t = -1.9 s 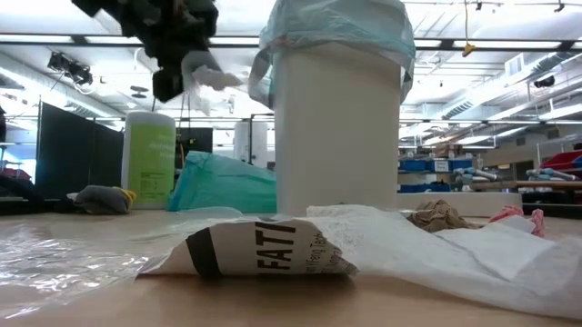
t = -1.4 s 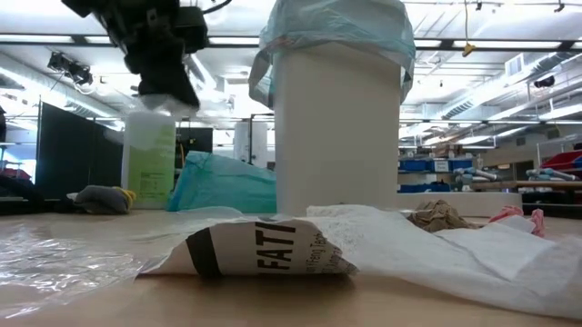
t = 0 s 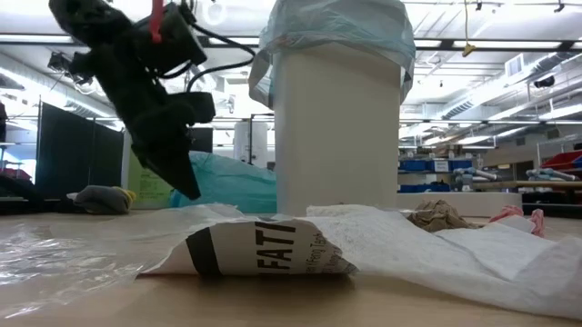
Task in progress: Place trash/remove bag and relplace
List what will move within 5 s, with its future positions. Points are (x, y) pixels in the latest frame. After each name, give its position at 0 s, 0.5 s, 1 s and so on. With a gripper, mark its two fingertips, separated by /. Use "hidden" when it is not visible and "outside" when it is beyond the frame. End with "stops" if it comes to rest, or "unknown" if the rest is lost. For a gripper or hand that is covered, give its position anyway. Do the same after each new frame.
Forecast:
translucent plastic scrap: (206, 214) (207, 214) (207, 214) (207, 214) (207, 214) (207, 214) (207, 214) (208, 213) (211, 208) (215, 203) (216, 200)
robot's left gripper: (197, 197)/(199, 196) (195, 223)/(195, 223) (224, 110)/(224, 110) outside outside outside (237, 43)/(239, 38) (226, 123)/(227, 119) (235, 179)/(238, 177) (232, 226)/(235, 225) (234, 170)/(234, 170)

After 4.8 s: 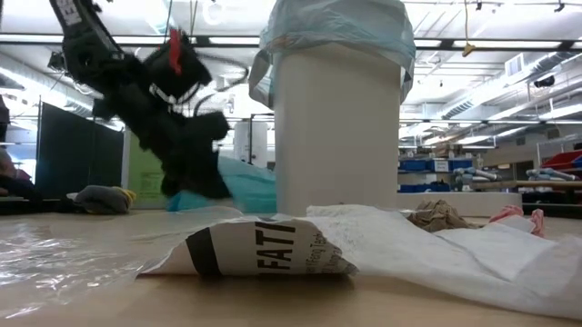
light blue bin liner: (334, 38) (329, 36) (325, 33) (324, 33) stops
robot's left gripper: (236, 201)/(236, 201) (253, 84)/(253, 84) outside outside outside (258, 33)/(258, 33) (262, 69)/(263, 68) (251, 64)/(252, 63) (254, 45)/(255, 45) outside (261, 7)/(262, 6)

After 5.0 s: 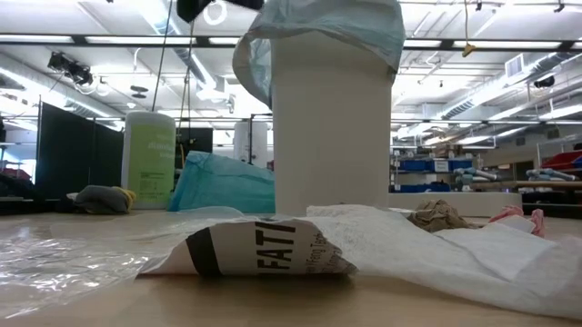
clear plastic bag with dark label: (327, 221) (327, 221) (327, 221) (327, 221) (327, 221) (327, 221) (326, 207) (333, 219) stops
robot's left gripper: (261, 7)/(262, 6) (254, 68)/(254, 67) (232, 112)/(233, 111) (238, 150)/(240, 144) (257, 214)/(259, 213) (253, 242)/(253, 241) (241, 137)/(241, 137) outside outside outside outside

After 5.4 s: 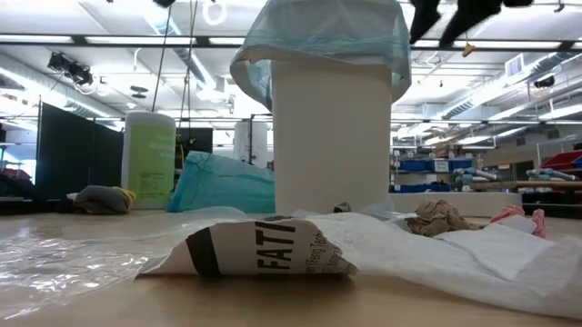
light blue bin liner: (324, 41) (328, 49) (328, 49) (328, 49) (328, 49) (328, 49) (328, 49) (328, 49) (329, 48) (331, 47) (336, 47)
brown cardboard cup sleeve: (378, 217) (378, 217) (376, 217) (372, 217) (367, 217) (367, 217) (373, 214) (383, 177) (394, 81) (403, 38) hidden
paper with black lettering: (253, 249) (253, 249) (253, 249) (253, 249) (253, 249) (253, 249) (253, 249) (245, 252) stops
robot's left gripper: outside (178, 16)/(177, 7) (203, 59)/(203, 54) (207, 64)/(208, 59) (205, 68)/(206, 64) (203, 73)/(203, 69) (202, 76)/(203, 72) (200, 80)/(201, 76) (207, 79)/(208, 75) outside (256, 84)/(257, 84)
robot's right gripper: (415, 11)/(414, 37) (475, 111)/(469, 143) (479, 152)/(460, 171) (450, 185)/(435, 193) (432, 148)/(414, 159) (405, 162)/(391, 171) (387, 190)/(387, 195) (394, 143)/(394, 143) (422, 33)/(422, 33) outside outside

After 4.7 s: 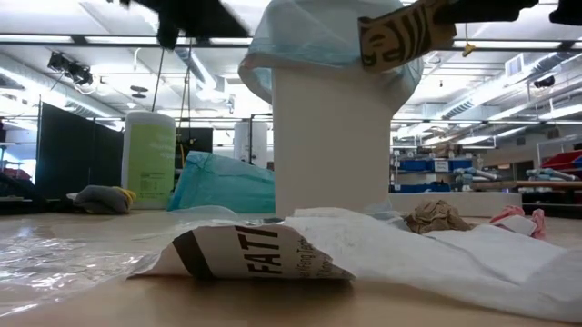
light blue bin liner: (332, 46) (338, 47) (344, 47) stops
crumpled brown paper: (437, 218) (437, 218) (437, 218) (437, 218) (437, 218) (437, 218) (437, 218) (434, 184) (428, 127) (422, 71) hidden
red and white wrapper: (517, 223) (517, 223) (517, 223) (517, 223) (517, 223) (517, 223) (517, 223) (503, 186) (478, 125) (453, 64) hidden
robot's left gripper: (247, 36)/(249, 34) (281, 93)/(282, 92) (285, 92)/(286, 91) (261, 85)/(261, 84) (239, 60)/(239, 58) (185, 65)/(184, 63) (187, 67)/(187, 66) (189, 62)/(188, 61) (186, 73)/(186, 72) (210, 46)/(210, 45) (214, 49)/(214, 48)
robot's right gripper: outside outside outside outside outside outside/(542, 20) (466, 50)/(446, 95) (422, 146)/(417, 178) (451, 212)/(452, 213) (406, 20)/(406, 20) outside

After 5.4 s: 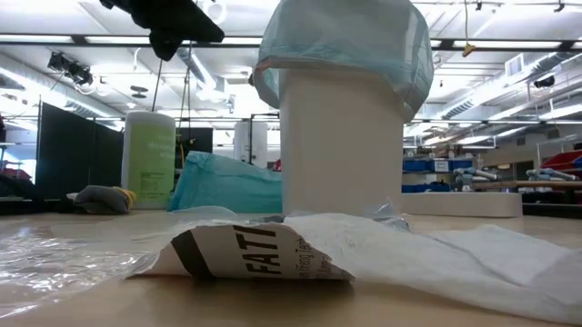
clear plastic bag with dark label: (329, 219) (329, 219) (329, 219) (329, 219) (329, 219) (329, 219) (330, 217) (326, 206) (304, 203) (332, 210) (355, 225)
robot's left gripper: (222, 36)/(222, 35) (220, 35)/(219, 29) (221, 40)/(219, 31) (219, 69)/(218, 62) (221, 51)/(220, 41) (220, 45)/(218, 34) (217, 49)/(215, 39) (215, 57)/(213, 48) (215, 64)/(214, 56) (215, 68)/(214, 60) (213, 72)/(212, 65)
robot's right gripper: outside outside outside (473, 24)/(450, 50) (415, 68)/(417, 95) (378, 121)/(401, 149) (349, 142)/(374, 172) (353, 184)/(367, 199) (327, 140)/(327, 140) (292, 18)/(292, 18) outside

